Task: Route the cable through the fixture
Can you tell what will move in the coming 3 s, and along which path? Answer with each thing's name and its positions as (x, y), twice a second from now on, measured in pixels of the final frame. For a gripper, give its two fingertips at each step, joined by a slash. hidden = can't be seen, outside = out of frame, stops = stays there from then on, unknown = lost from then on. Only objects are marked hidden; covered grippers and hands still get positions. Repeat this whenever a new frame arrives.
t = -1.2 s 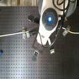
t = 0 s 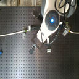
robot's right gripper: (46, 30)/(47, 29) (45, 27)/(45, 26) (42, 25)/(43, 25) (42, 26)/(42, 25) (42, 26)/(42, 25) (42, 24)/(43, 24) (41, 25)/(42, 25)

